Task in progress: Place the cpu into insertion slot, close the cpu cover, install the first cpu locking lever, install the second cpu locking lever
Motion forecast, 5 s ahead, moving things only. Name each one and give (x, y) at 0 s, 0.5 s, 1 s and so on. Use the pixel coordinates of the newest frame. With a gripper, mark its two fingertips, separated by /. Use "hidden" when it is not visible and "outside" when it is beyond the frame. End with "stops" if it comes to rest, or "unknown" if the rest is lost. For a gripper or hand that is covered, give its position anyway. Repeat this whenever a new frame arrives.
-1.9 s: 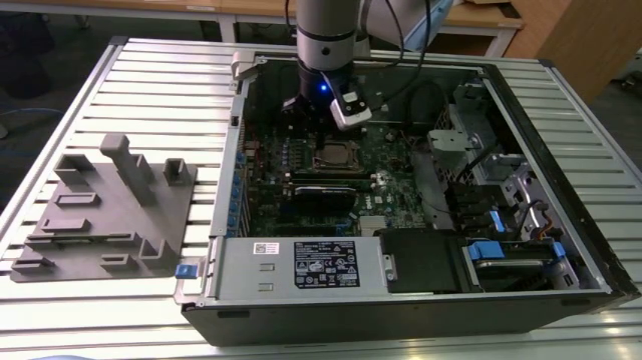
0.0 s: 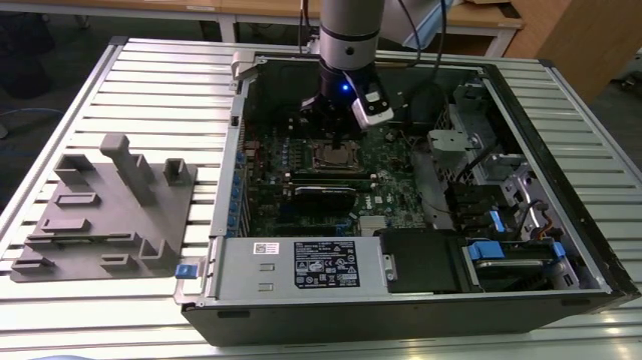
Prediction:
gripper: (339, 152)/(339, 152) (340, 151)/(340, 151) (342, 144)/(341, 144) (342, 143)/(341, 143) (342, 143)/(341, 143) (341, 144)/(340, 144) (339, 144)/(338, 144) (335, 146)/(335, 146) (330, 148)/(329, 148) stops

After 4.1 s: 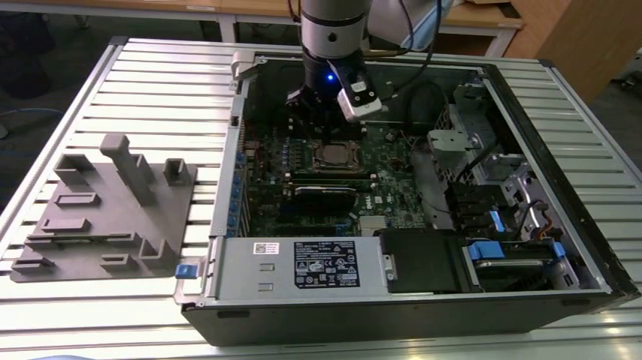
gripper: (329, 148)/(329, 148) (328, 148)/(328, 148) (328, 144)/(328, 144) (328, 145)/(327, 145) (321, 145)/(321, 145) (316, 145)/(316, 145) (313, 145)/(313, 145) (308, 146)/(307, 146) (307, 145)/(307, 145) (307, 145)/(307, 145) (301, 146)/(300, 146)

